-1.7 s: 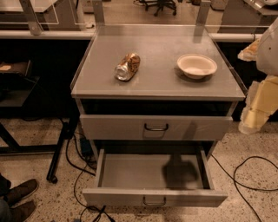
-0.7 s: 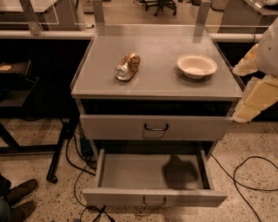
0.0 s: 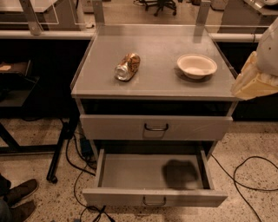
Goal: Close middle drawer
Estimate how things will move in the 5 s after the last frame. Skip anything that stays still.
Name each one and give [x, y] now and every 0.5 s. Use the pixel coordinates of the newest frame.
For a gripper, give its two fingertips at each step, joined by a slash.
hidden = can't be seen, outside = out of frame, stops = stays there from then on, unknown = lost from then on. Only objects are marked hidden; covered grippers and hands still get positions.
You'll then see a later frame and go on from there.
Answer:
robot gripper: [232, 89]/[234, 93] [235, 105]/[237, 109] [238, 121]/[240, 125] [238, 148]/[240, 153] [235, 170]/[237, 174] [228, 181]/[230, 186] [208, 202]/[210, 207] [195, 215]/[198, 220] [193, 216]/[195, 220] [187, 217]/[189, 220] [180, 218]/[181, 220]

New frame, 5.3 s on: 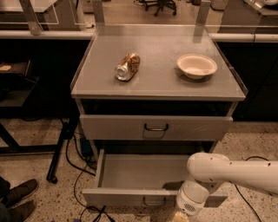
gray drawer with metal handle: [154, 178] [154, 178] [154, 178] [154, 178] [154, 175] [153, 173] [153, 173] [153, 173] [153, 168] [153, 164] [153, 163]
robot gripper: [175, 219]/[176, 220] [174, 216]/[175, 220] [174, 210]/[174, 215] [172, 206]/[173, 210] [170, 198]/[170, 202] [168, 194]/[169, 198] [168, 194]/[169, 198] [168, 194]/[169, 198] [170, 185]/[164, 205] [172, 178]/[161, 210] [170, 185]/[164, 205]

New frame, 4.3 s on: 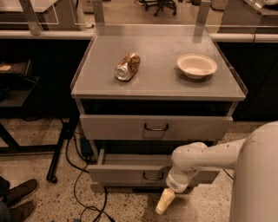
gray drawer with metal handle: [153, 164] [153, 163] [153, 163] [153, 162] [153, 162] [153, 162] [153, 162] [153, 162] [152, 156] stops
robot gripper: [172, 176]/[159, 212] [171, 183]/[163, 207] [170, 190]/[167, 202] [170, 192]/[170, 196] [173, 186]/[174, 189] [175, 184]/[175, 187] [175, 183]/[175, 186] [177, 175]/[171, 191] [179, 165]/[165, 198] [178, 168]/[166, 196] [176, 175]/[170, 190]

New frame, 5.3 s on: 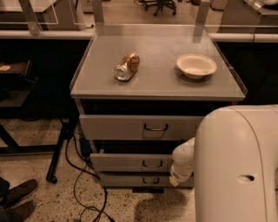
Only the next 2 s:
robot gripper: [174, 182]/[174, 185] [175, 178]/[175, 182] [177, 175]/[177, 178] [178, 173]/[178, 176] [178, 173]/[178, 176]

